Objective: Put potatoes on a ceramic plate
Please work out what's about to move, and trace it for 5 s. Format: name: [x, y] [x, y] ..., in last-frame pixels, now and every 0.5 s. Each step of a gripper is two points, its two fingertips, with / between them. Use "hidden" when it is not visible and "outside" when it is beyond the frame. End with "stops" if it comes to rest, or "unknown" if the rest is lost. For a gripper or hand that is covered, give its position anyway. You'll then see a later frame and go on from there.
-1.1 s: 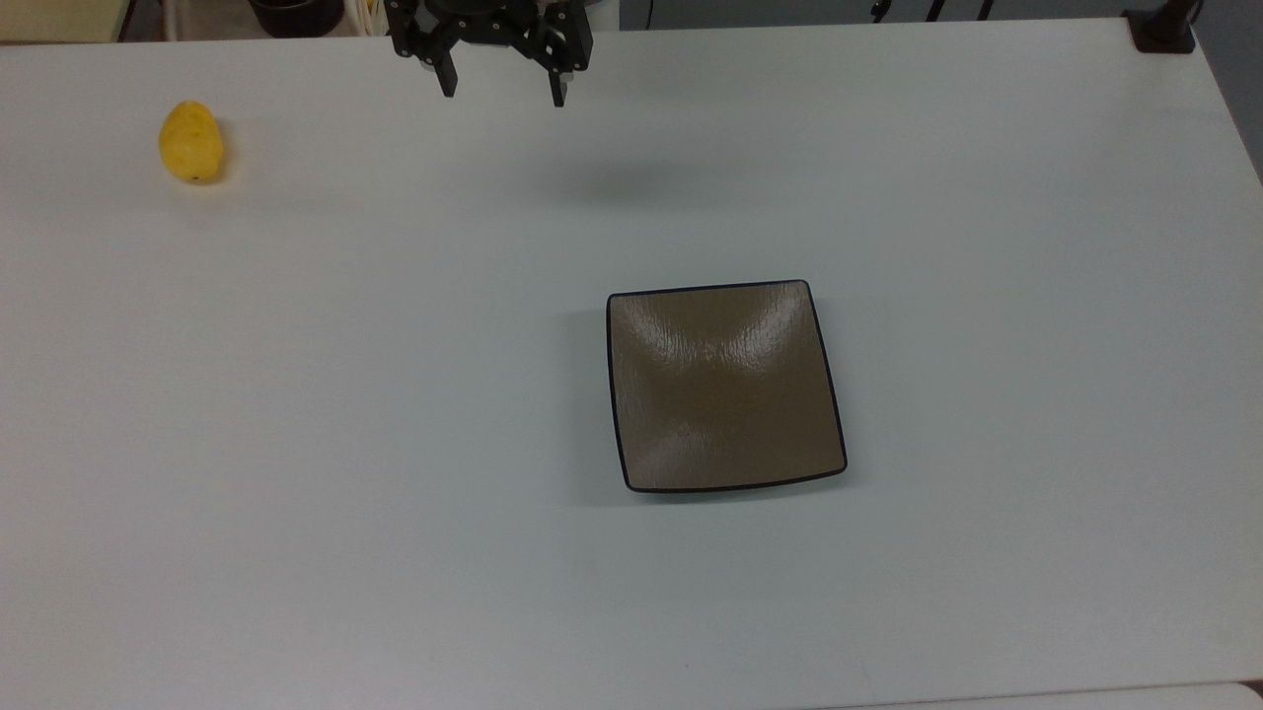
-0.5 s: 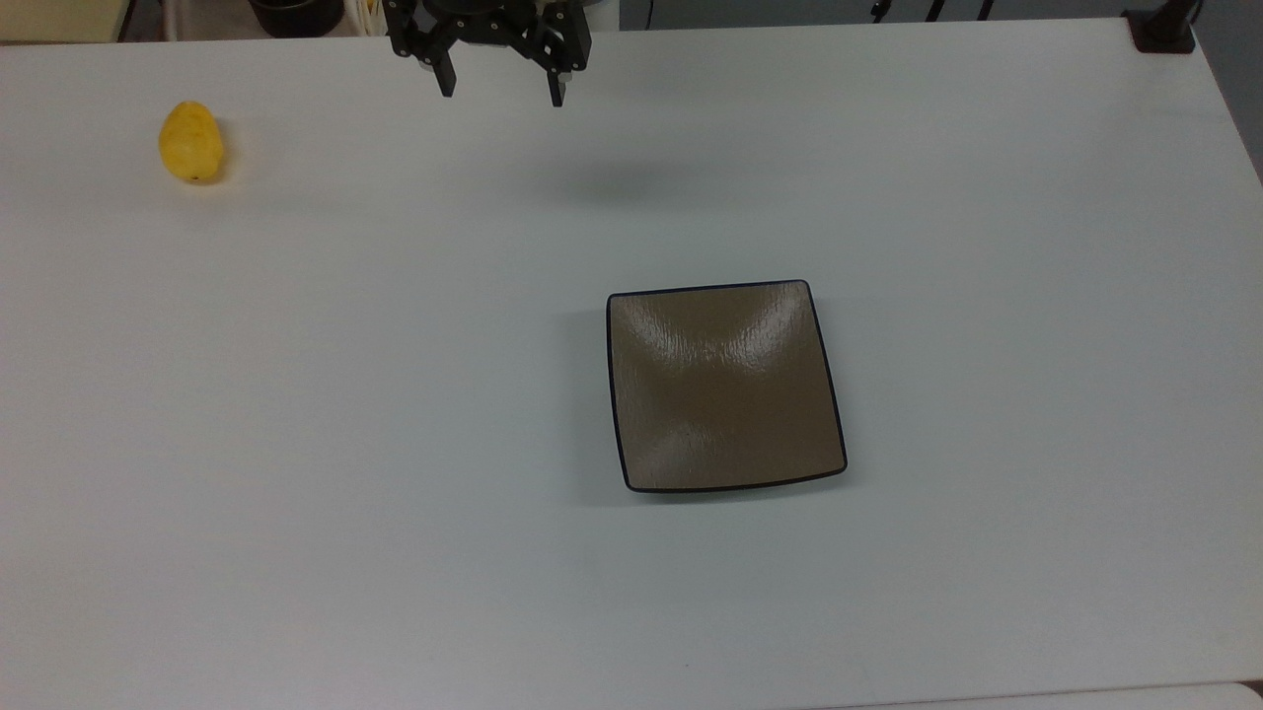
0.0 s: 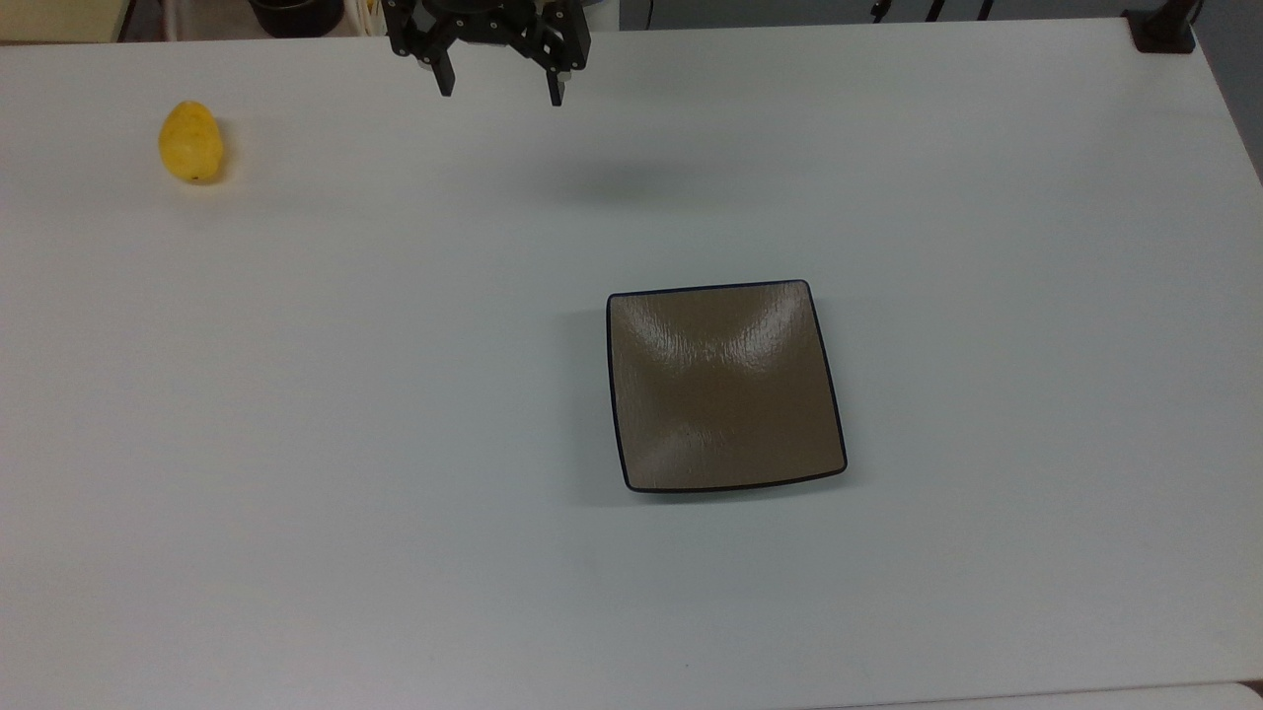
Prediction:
yellow potato: [191, 142] [191, 142] [191, 142] [191, 142] [191, 142] [190, 143] [188, 144] [182, 148] [215, 193] [325, 243] [445, 275]
gripper: [451, 88]/[551, 97] [350, 80]/[454, 83] [189, 45]/[296, 48] [113, 63]/[212, 54] [127, 112]/[216, 97] [119, 129]/[204, 115] [145, 146]/[213, 132] [151, 147]/[206, 136] [180, 192]/[240, 187] [292, 247]/[353, 245] [413, 275]/[474, 278]

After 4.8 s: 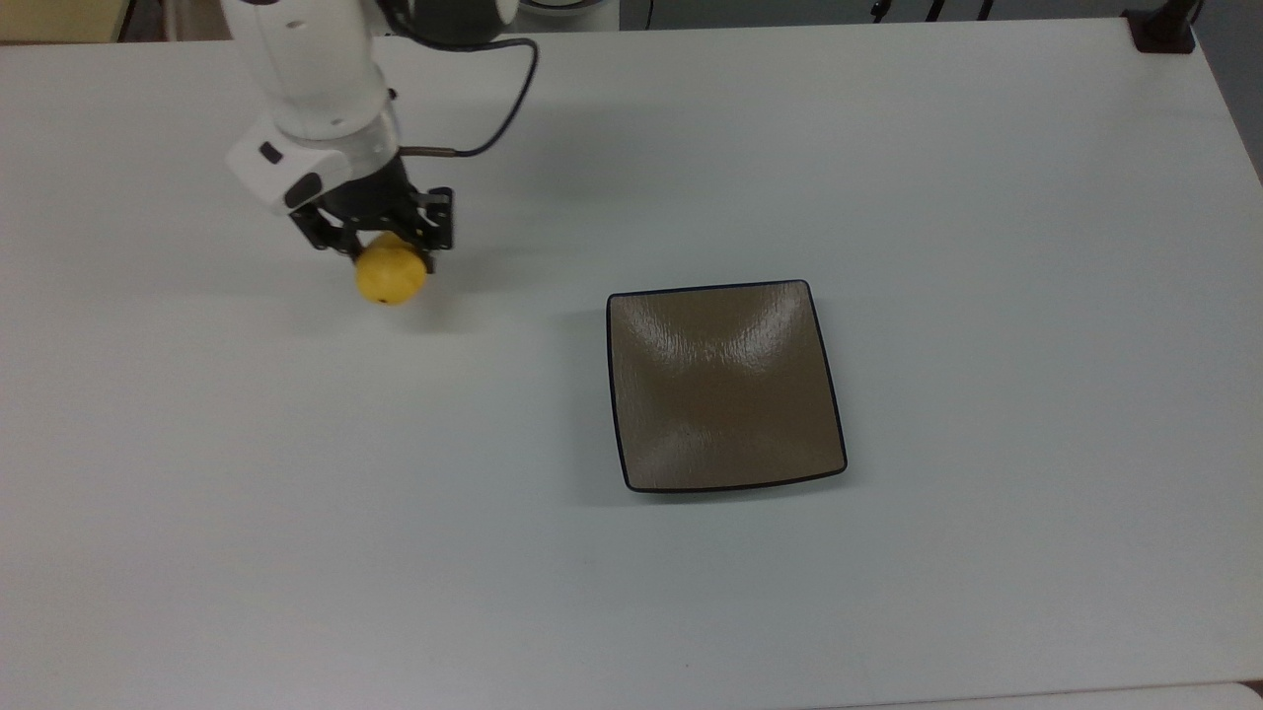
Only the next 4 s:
yellow potato: [391, 266] [524, 288] [631, 337] [774, 397] [694, 370] [742, 387] stops
gripper: [369, 267]/[429, 267] [489, 283]/[550, 288] [605, 328]/[667, 338] [600, 327]/[687, 340] [592, 270]/[681, 282] [543, 143]/[637, 140] [524, 128]/[618, 127] [509, 124]/[603, 124] [507, 124]/[601, 125]

